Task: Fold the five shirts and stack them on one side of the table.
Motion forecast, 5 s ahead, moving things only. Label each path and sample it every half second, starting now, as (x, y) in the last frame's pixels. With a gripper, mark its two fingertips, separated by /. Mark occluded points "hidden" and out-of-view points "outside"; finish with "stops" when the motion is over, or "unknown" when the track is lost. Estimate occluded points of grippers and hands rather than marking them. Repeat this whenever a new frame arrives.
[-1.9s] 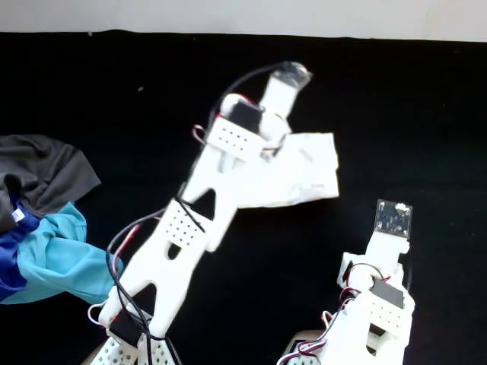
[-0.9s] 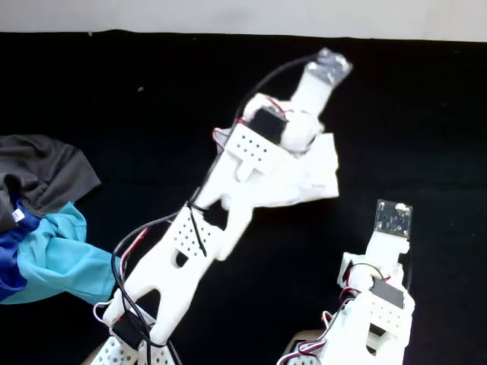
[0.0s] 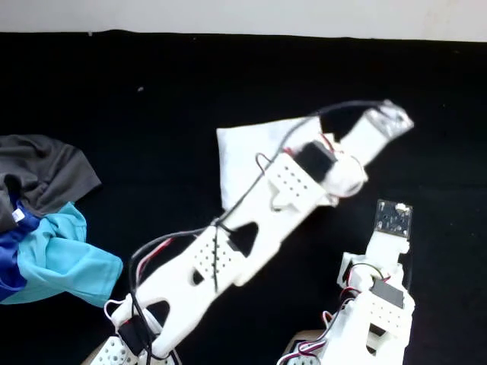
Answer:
left gripper: (323, 184)/(327, 189) (306, 186)/(310, 190) (323, 186)/(327, 190) (286, 155)/(292, 158) (197, 178)/(203, 180) (144, 212)/(150, 213) (135, 225)/(141, 226) stops
right gripper: (356, 272)/(362, 274) (356, 272)/(362, 274) (356, 272)/(362, 274) (356, 272)/(362, 274) (356, 272)/(362, 274) (356, 272)/(362, 274) (357, 271)/(363, 273) (348, 246)/(362, 247) (333, 205)/(359, 204) (325, 184)/(343, 183) (317, 162)/(327, 162)

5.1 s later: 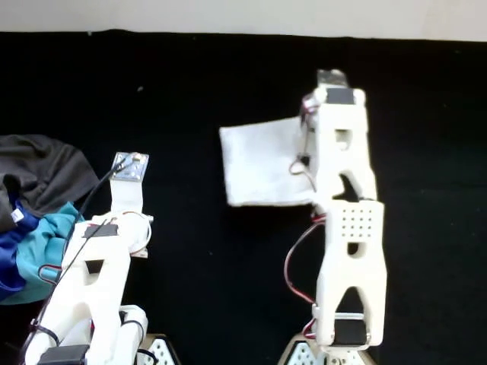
white folded shirt: (281, 163) (328, 151) (376, 139) (404, 132) stops
left gripper: (135, 225)/(141, 226) (135, 225)/(141, 226) (135, 225)/(141, 226) (135, 225)/(141, 226) (135, 225)/(141, 226) (135, 225)/(141, 226) (135, 225)/(141, 226) (135, 225)/(141, 226) (126, 227)/(133, 227) (30, 246)/(37, 238) (2, 235)/(13, 216)
right gripper: (315, 158)/(324, 158) (360, 151)/(368, 151) (405, 143)/(413, 145) (434, 136)/(444, 140) (435, 126)/(454, 132) (362, 139)/(379, 141) (296, 196)/(306, 195) (284, 231)/(291, 229) stops

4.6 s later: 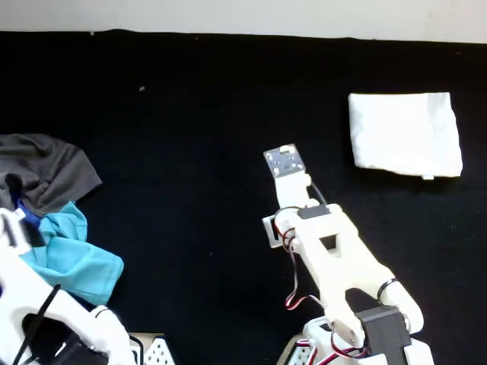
dark gray printed shirt: (41, 175) (41, 175) (43, 173) (73, 173) (103, 173) (133, 173) (139, 195) (137, 204) stops
turquoise shirt: (61, 260) (61, 260) (61, 260) (63, 258) (66, 256) (68, 254) (70, 251) stops
royal blue shirt: (12, 251) (12, 251) (14, 248) (17, 244) (20, 240) (23, 236) (24, 233) stops
left gripper: (11, 249)/(18, 240) (0, 232)/(12, 210) (14, 202)/(21, 195) (61, 174)/(69, 171) (109, 146)/(117, 147) (156, 118)/(164, 123) (143, 158)/(152, 161) (105, 189)/(123, 188) (82, 201)/(108, 198) (83, 202)/(110, 200) (86, 202)/(112, 199)
right gripper: (284, 230)/(291, 228) (284, 230)/(291, 228) (284, 230)/(291, 228) (284, 230)/(291, 228) (284, 230)/(291, 228) (284, 230)/(291, 228) (280, 226)/(291, 222) (251, 228)/(270, 216) (221, 230)/(241, 214) (215, 224)/(231, 212) (232, 210)/(240, 204)

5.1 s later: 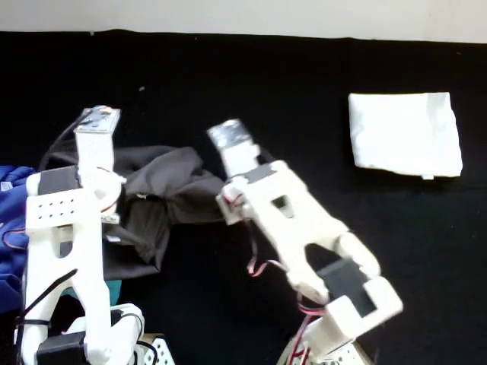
dark gray printed shirt: (139, 202) (184, 202) (227, 203) (227, 204) (225, 205) (224, 206) (239, 196) (265, 178) (290, 159) (294, 155) (284, 159)
left gripper: (87, 202)/(113, 199) (142, 193)/(172, 200) (187, 209)/(213, 226) (191, 223)/(214, 240) (195, 228)/(211, 240) (199, 232)/(208, 239) (182, 209)/(189, 214) (151, 168)/(158, 172) (119, 126)/(128, 131) (90, 109)/(99, 116) (63, 107)/(71, 120)
right gripper: (236, 207)/(242, 203) (321, 173)/(328, 172) (370, 173)/(376, 174) (368, 178)/(375, 179) (365, 184)/(372, 186) (363, 191)/(370, 192) (387, 169)/(392, 171) (427, 128)/(432, 132) (468, 88)/(471, 93) outside outside

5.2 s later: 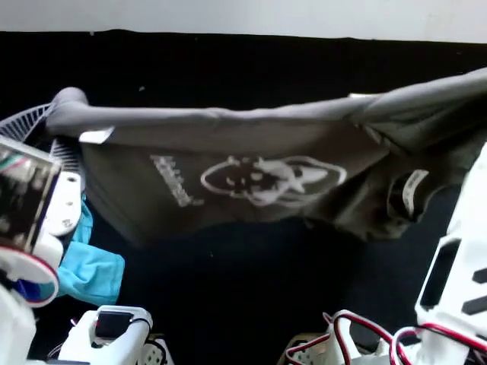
dark gray printed shirt: (280, 161) (275, 184) (298, 173) (292, 196) (284, 196) (288, 178) (288, 189) (273, 201) (261, 175) (259, 174) (261, 193)
left gripper: (52, 106)/(59, 122) (46, 96)/(55, 113) (99, 114)/(108, 122) (77, 147)/(85, 159) (91, 132)/(100, 142) (105, 112)/(114, 119) (74, 132)/(82, 144) (81, 125)/(89, 137) (123, 86)/(131, 90) (135, 93)/(142, 97) (143, 142)/(149, 145)
right gripper: outside outside (485, 82)/(485, 88) outside outside (470, 67)/(478, 71) (484, 70)/(485, 76) outside (401, 53)/(411, 55) (375, 73)/(384, 75) (361, 129)/(369, 131)

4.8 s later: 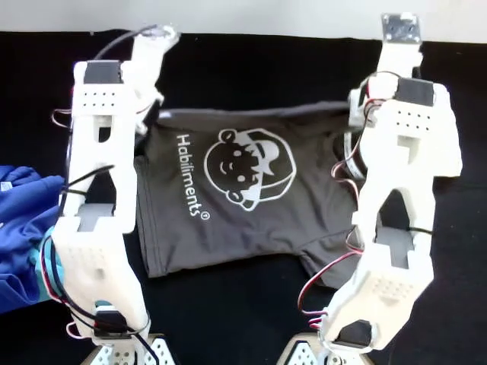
dark gray printed shirt: (260, 190) (263, 198) (266, 207) (267, 211) stops
turquoise shirt: (71, 249) (71, 249) (71, 249) (71, 249) (71, 249) (71, 249) (71, 249) (71, 249) (71, 249) (50, 231) (27, 222)
royal blue shirt: (24, 232) (24, 232) (24, 232) (24, 232) (24, 232) (24, 232) (24, 232) (24, 232) (23, 232) (15, 209) (2, 190)
left gripper: (142, 126)/(149, 129) (143, 166)/(150, 169) (144, 205)/(151, 208) (143, 230)/(150, 233) (145, 239)/(152, 242) (144, 239)/(153, 243) (134, 232)/(150, 237) (124, 225)/(146, 232) (82, 237)/(100, 237) (27, 228)/(38, 224) (0, 221)/(8, 214)
right gripper: (358, 113)/(365, 114) (367, 154)/(374, 156) (376, 195)/(383, 198) (372, 231)/(379, 233) (373, 239)/(380, 241) (381, 231)/(389, 234) (383, 236)/(395, 240) (386, 240)/(400, 246) (391, 219)/(412, 227) (365, 195)/(385, 198) (365, 193)/(385, 196)

